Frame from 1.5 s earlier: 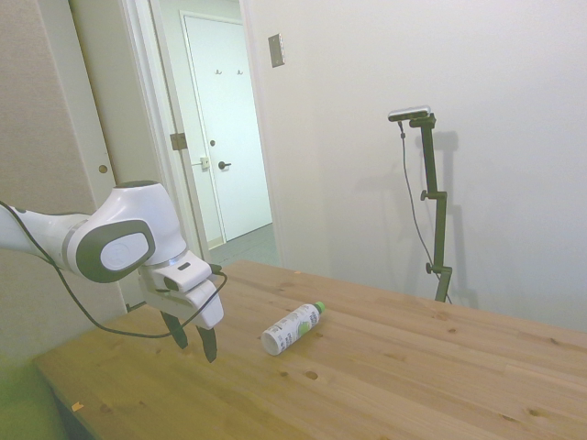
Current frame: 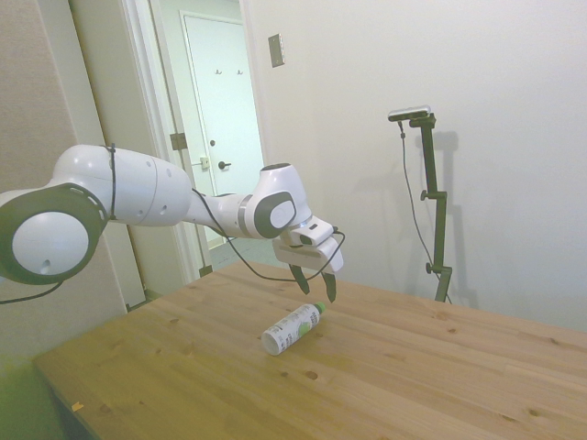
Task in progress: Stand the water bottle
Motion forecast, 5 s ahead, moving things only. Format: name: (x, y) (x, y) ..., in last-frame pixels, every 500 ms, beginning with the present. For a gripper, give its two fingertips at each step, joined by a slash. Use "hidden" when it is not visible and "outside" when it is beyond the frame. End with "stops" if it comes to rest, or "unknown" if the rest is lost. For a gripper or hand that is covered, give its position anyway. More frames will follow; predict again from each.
white bottle with green cap: (293, 328) (293, 328) (293, 328) (293, 327) (295, 321) (296, 314) (297, 305) (291, 295) (289, 294) (288, 298) (285, 299)
gripper: (331, 297)/(308, 291) (331, 309)/(309, 302) (331, 316)/(308, 309) (327, 317)/(309, 310) (325, 316)/(318, 313) (326, 302)/(319, 300) (323, 275)/(316, 274) (297, 253)/(291, 253) (294, 258)/(289, 257) (294, 264)/(289, 262) (288, 267)/(283, 265)

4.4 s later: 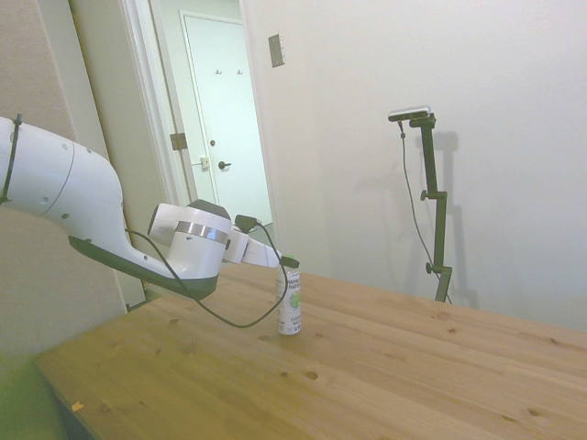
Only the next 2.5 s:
gripper: (294, 263)/(290, 262) (289, 265)/(284, 263) (290, 276)/(280, 272) (287, 262)/(271, 255) (265, 247)/(247, 242) (234, 278)/(213, 272)

